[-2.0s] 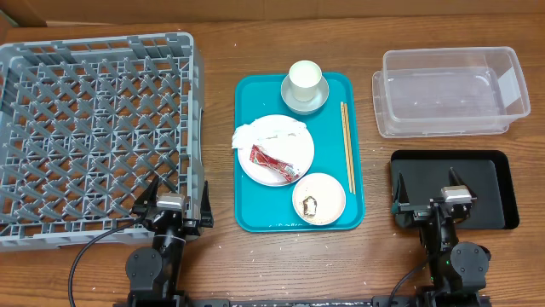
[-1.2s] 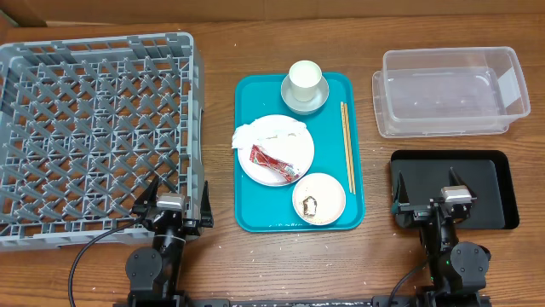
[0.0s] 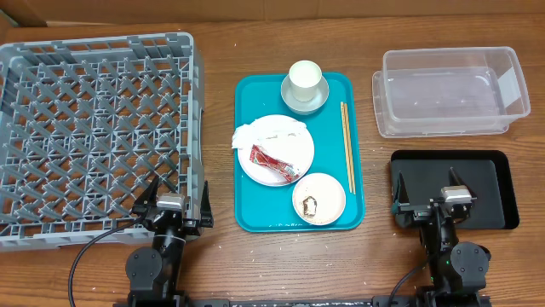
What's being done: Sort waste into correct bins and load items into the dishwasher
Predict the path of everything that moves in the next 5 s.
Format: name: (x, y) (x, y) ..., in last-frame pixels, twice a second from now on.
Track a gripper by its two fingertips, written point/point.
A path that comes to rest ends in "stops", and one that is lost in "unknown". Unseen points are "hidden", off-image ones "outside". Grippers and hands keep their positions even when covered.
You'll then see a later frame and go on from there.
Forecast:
robot's left gripper: (159, 178)/(205, 182) (159, 178)/(205, 182) (198, 172)/(232, 196) (196, 168)/(234, 187) (212, 157)/(246, 156) (211, 161)/(255, 160) (157, 162)/(202, 143) (100, 195)/(129, 155) (100, 187)/(128, 146) (67, 196)/(90, 151) (54, 220)/(72, 171)
robot's right gripper: (400, 173)/(449, 169) (400, 173)/(449, 169) (400, 173)/(448, 169) (400, 173)/(449, 169) (400, 173)/(449, 169) (400, 173)/(449, 169) (400, 173)/(449, 169) (400, 173)/(449, 169) (367, 196)/(409, 166) (386, 213)/(419, 170) (362, 135)/(387, 104)

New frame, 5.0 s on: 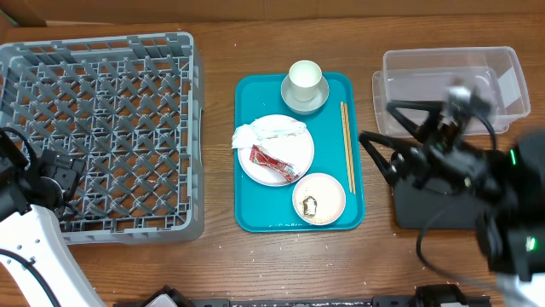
red wrapper: (274, 164) (274, 164) (274, 164) (274, 162) (272, 155) (284, 129) (358, 53) (424, 92) hidden (425, 87) (425, 87)
robot's right gripper: (362, 135)/(387, 104) (294, 149)/(316, 138) (272, 159)/(300, 150) (279, 170)/(300, 161) (276, 180)/(289, 174) (276, 151)/(276, 151) (386, 72)/(386, 72) (399, 49)/(429, 80) (280, 118)/(319, 117) (266, 144)/(300, 138) (286, 154)/(287, 154)

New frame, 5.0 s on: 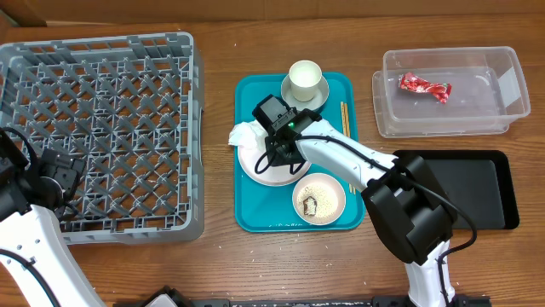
red wrapper: (425, 87) (425, 87) (425, 87) (427, 98) stops
small crumpled white tissue: hidden hidden (471, 15) (418, 84) hidden (410, 88) (410, 88) (410, 88) hidden (410, 88) (410, 88)
large white napkin: (263, 132) (265, 132) (266, 132) (266, 132) (266, 132) (266, 132) (266, 132) (265, 133) (325, 92) (410, 83) (435, 99)
robot's right gripper: (286, 154)/(287, 154) (299, 117)/(299, 117) (435, 56)/(435, 56) (403, 45)/(438, 68) (269, 103)/(309, 107) (267, 106)/(296, 128) (265, 120)/(286, 137) (273, 131)/(279, 136) (304, 103)/(304, 103) (457, 71)/(458, 74) (417, 51)/(446, 81)

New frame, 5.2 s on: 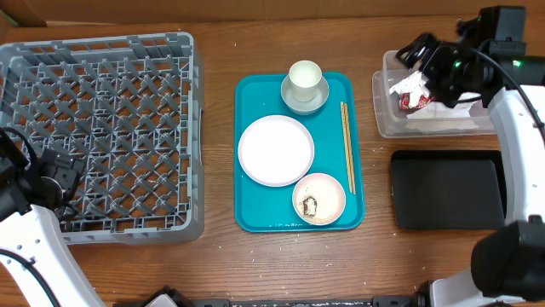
small pink bowl: (318, 199) (318, 199) (318, 199) (318, 199) (318, 199) (318, 199) (321, 201) (326, 205) (353, 199) (395, 184) (436, 170)
brown food scrap: (310, 206) (310, 206) (310, 206) (310, 206) (310, 206) (310, 206) (312, 207) (317, 211) (346, 204) (390, 190) (434, 175)
white rice: (318, 201) (318, 201) (318, 201) (318, 201) (318, 201) (318, 201) (321, 203) (326, 208) (354, 202) (397, 190) (439, 178)
robot's right gripper: (391, 60)/(419, 86) (275, 182)/(314, 182) (279, 198)/(304, 196) (283, 200)/(297, 199) (286, 202)/(295, 201) (290, 206)/(298, 205) (290, 211)/(298, 210) (297, 211)/(297, 211) (304, 189)/(304, 189) (358, 157)/(358, 157) (435, 141)/(435, 141)

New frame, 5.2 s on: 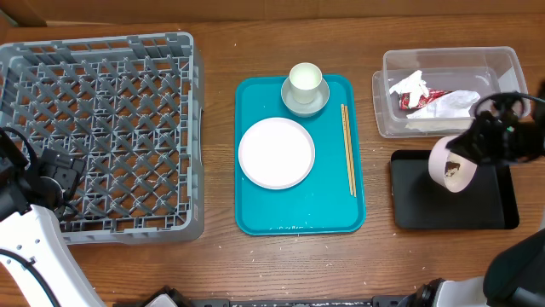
small pink bowl: (452, 164) (449, 167) (444, 166) (444, 161) (450, 162) (455, 157) (458, 149) (463, 144) (468, 141) stops
brown food scrap: (452, 169) (453, 180) (451, 191) (457, 202) stops
white rice: (456, 173) (453, 181) (447, 192) stops
robot's right gripper: (449, 146)/(449, 146) (455, 149)/(455, 149) (449, 156)/(449, 156) (455, 147)/(455, 147) (466, 149)/(466, 149) (479, 141)/(479, 141) (483, 134)/(483, 134) (488, 129)/(488, 129) stops

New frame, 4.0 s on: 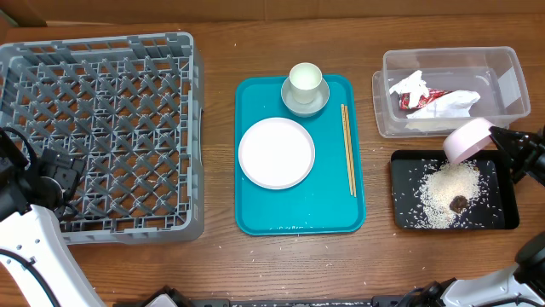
small pink bowl: (468, 141) (467, 140) (466, 138) (465, 137) (442, 153) (387, 172) (322, 204) (294, 207) stops
robot's left gripper: (54, 219)/(72, 170) (54, 219)/(72, 170) (54, 219)/(72, 170) (54, 219)/(72, 170) (54, 219)/(72, 170) (54, 219)/(72, 170) (54, 219)/(72, 170) (54, 219)/(72, 170) (54, 219)/(72, 170) (65, 212)/(80, 164) (176, 185)/(204, 154)
robot's right gripper: (488, 130)/(488, 130) (492, 126)/(492, 126) (490, 127)/(490, 127) (490, 126)/(490, 126) (467, 139)/(466, 139) (391, 157)/(391, 157) (296, 197)/(296, 197) (281, 205)/(303, 208) (385, 127)/(421, 150) (532, 103)/outside outside

